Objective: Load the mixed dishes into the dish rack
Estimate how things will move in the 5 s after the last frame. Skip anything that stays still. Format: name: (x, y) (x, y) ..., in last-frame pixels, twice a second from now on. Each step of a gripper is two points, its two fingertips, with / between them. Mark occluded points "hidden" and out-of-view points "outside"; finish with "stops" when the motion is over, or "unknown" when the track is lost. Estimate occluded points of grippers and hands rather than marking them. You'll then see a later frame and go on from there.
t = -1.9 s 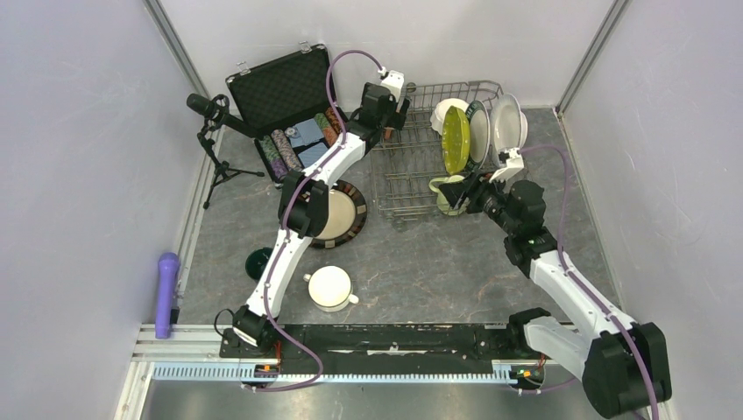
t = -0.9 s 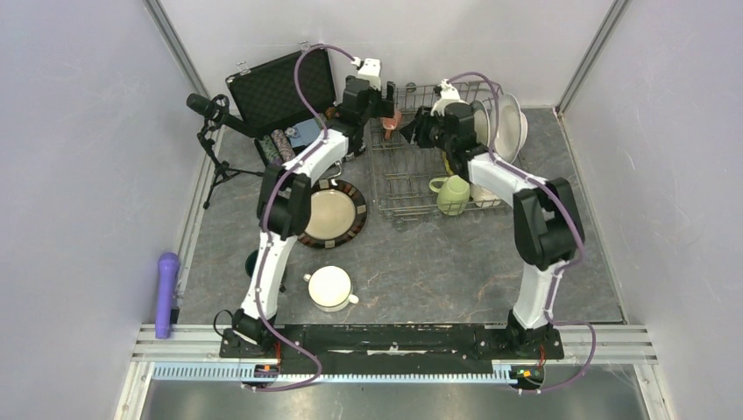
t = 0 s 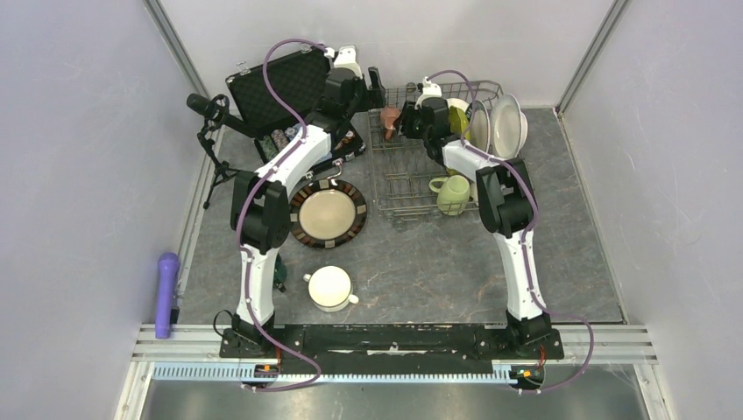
cream two-handled bowl: (331, 288) (331, 288) (331, 288) (331, 288) (331, 288) (331, 288) (331, 288) (332, 288) (334, 288) (350, 287) (393, 277)
robot's left gripper: (357, 93)/(384, 90) (355, 102)/(382, 99) (347, 108)/(374, 103) (344, 114)/(371, 109) (332, 134)/(359, 122) (321, 198)/(349, 185) (311, 233)/(339, 219) (284, 226)/(317, 215) (282, 222)/(315, 215) (293, 227)/(326, 222) (306, 239)/(336, 229)
robot's right gripper: (396, 123)/(407, 123) (393, 108)/(403, 109) (387, 101)/(405, 104) (387, 85)/(412, 82) (382, 138)/(405, 129) (393, 209)/(415, 198) (375, 247)/(398, 241) (343, 270)/(363, 260) (345, 281)/(361, 270) (362, 265)/(362, 265) (403, 261)/(403, 261)

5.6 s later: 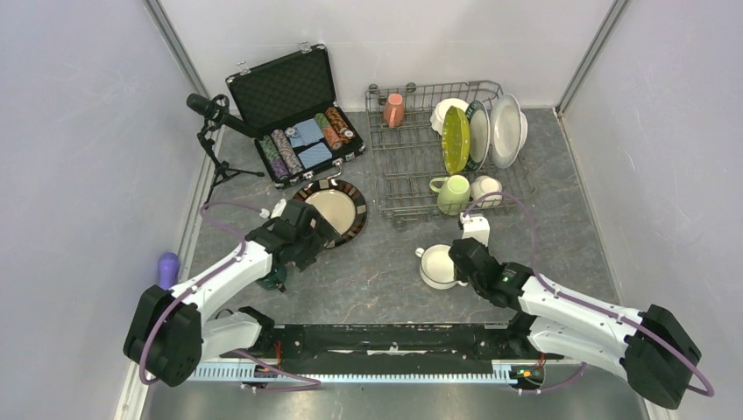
cream plate with dark striped rim: (327, 213) (331, 209) (335, 204) (317, 201) (300, 195) (317, 188) (356, 175) (374, 166) (375, 157) (423, 121) (427, 121)
robot's left gripper: (315, 257)/(337, 235) (324, 252)/(338, 230) (333, 236)/(333, 233) (308, 233)/(308, 233) (287, 217)/(287, 217) (297, 209)/(297, 209) (331, 194)/(331, 194) (345, 187)/(345, 187) (331, 185)/(340, 177) (294, 188)/(319, 176) (269, 205)/(299, 193)
robot's right gripper: (456, 263)/(465, 262) (447, 258)/(472, 255) (448, 249)/(473, 248) (445, 247)/(470, 246) (414, 219)/(438, 213) (391, 201)/(415, 194) (406, 176)/(426, 176) (410, 172)/(416, 174) (415, 160)/(415, 160) (451, 120)/(451, 120) (448, 119)/(448, 119)

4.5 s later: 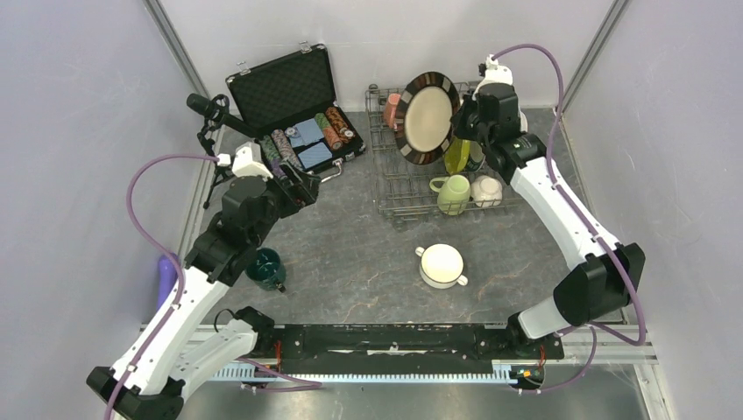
cream plate with dark striped rim: (427, 117) (427, 121) (428, 123) (429, 124) (430, 125) (433, 132) stops
dark green mug: (266, 267) (266, 267) (266, 267) (266, 267) (266, 267) (266, 267) (266, 267) (266, 267) (266, 267) (270, 271) (295, 243)
robot's left gripper: (291, 189)/(317, 177) (268, 206)/(299, 195) (262, 214)/(293, 203) (258, 221)/(291, 209) (256, 224)/(290, 212) (255, 227)/(289, 215) (258, 231)/(292, 220) (259, 241)/(293, 229) (264, 266)/(288, 252) (282, 263)/(286, 259) (301, 235)/(301, 235)
robot's right gripper: (454, 118)/(454, 118) (447, 120)/(447, 120) (446, 121)/(446, 121) (447, 122)/(447, 122) (444, 121)/(444, 121) (449, 131)/(449, 131) (439, 126)/(465, 127) (424, 121)/(457, 120) (416, 109)/(451, 106) (421, 114)/(456, 109) (396, 158)/(422, 145)

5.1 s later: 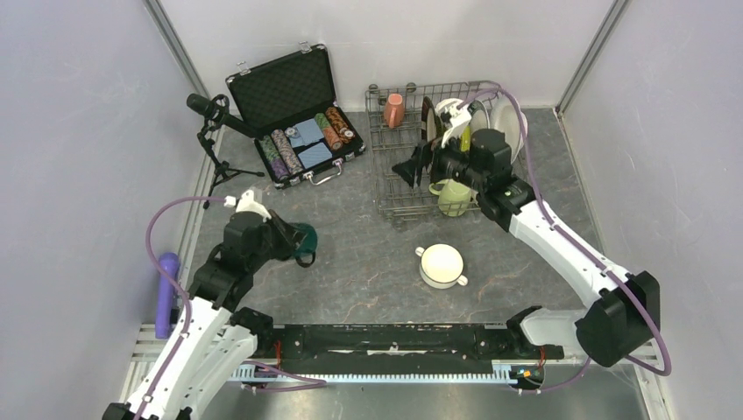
dark green mug: (297, 240) (342, 211) (354, 213) (360, 214) (362, 214) (376, 195) (388, 145) (392, 151) stops
robot's left gripper: (305, 231)/(305, 231) (344, 206)/(344, 206) (356, 210)/(356, 210) (361, 213)/(361, 213) (364, 214)/(363, 218) (341, 208)/(353, 216) (312, 210)/(336, 215) (310, 214)/(336, 220) stops
robot's right gripper: (395, 166)/(419, 152) (390, 206)/(402, 191) (371, 214)/(375, 203) (369, 217)/(367, 213) (368, 218)/(368, 213) (382, 195)/(396, 193) (383, 143)/(413, 135) (385, 158)/(411, 146) stops

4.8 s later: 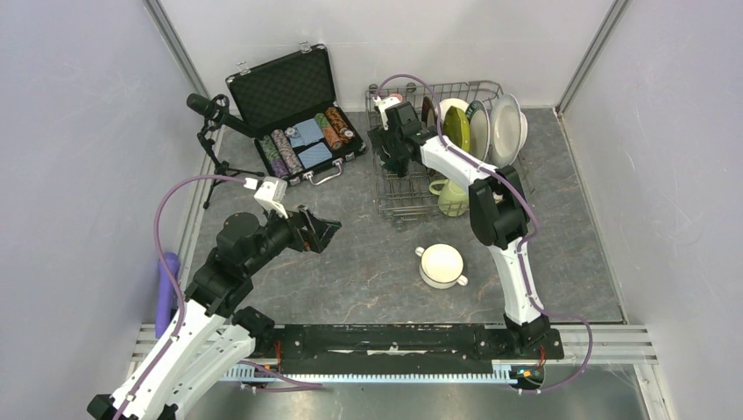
cream two-handled bowl: (441, 266) (441, 266) (441, 266) (441, 266) (441, 266) (441, 266) (426, 272) (398, 252) (389, 215) (396, 194) (403, 190)
robot's left gripper: (314, 216)/(340, 222) (314, 216)/(340, 222) (315, 217)/(341, 223) (340, 236)/(366, 239) (381, 273)/(411, 275) (408, 266)/(437, 266) (409, 271)/(409, 271) (387, 249)/(387, 249) (371, 204)/(371, 204) (389, 177)/(389, 177) (393, 175)/(393, 175)
robot's right gripper: (385, 155)/(410, 143) (385, 148)/(412, 136) (380, 123)/(409, 108) (417, 205)/(446, 188) (462, 216)/(498, 209) (477, 214)/(514, 212) (457, 228)/(491, 218) (421, 245)/(441, 225) (401, 249)/(405, 241) (403, 240)/(405, 236) (410, 231)/(411, 229)

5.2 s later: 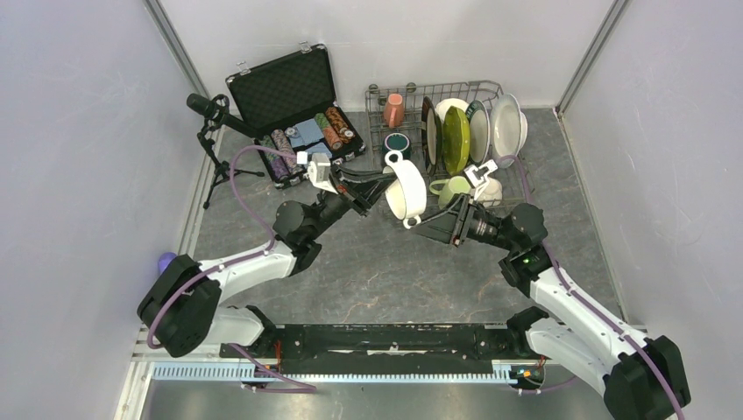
cream two-handled bowl: (405, 189) (409, 183) (409, 167) (419, 155) (406, 165) (398, 176) (396, 185) (399, 191) (401, 196) stops
robot's left gripper: (396, 172)/(396, 172) (402, 167)/(402, 167) (384, 169)/(399, 184) (358, 206)/(379, 211) (352, 227)/(373, 226) (349, 232)/(371, 230) (351, 233)/(372, 232) (351, 234)/(373, 232) (341, 229)/(365, 230) (297, 215)/(326, 217) (272, 210)/(307, 210)
robot's right gripper: (410, 228)/(410, 226) (409, 219)/(409, 219) (414, 199)/(415, 199) (430, 182)/(431, 182) (424, 189)/(425, 189) (419, 188)/(420, 187) (418, 193)/(419, 192) (414, 204)/(425, 184) (409, 187)/(425, 163) (464, 192)/(495, 181) (502, 222)/(539, 224)

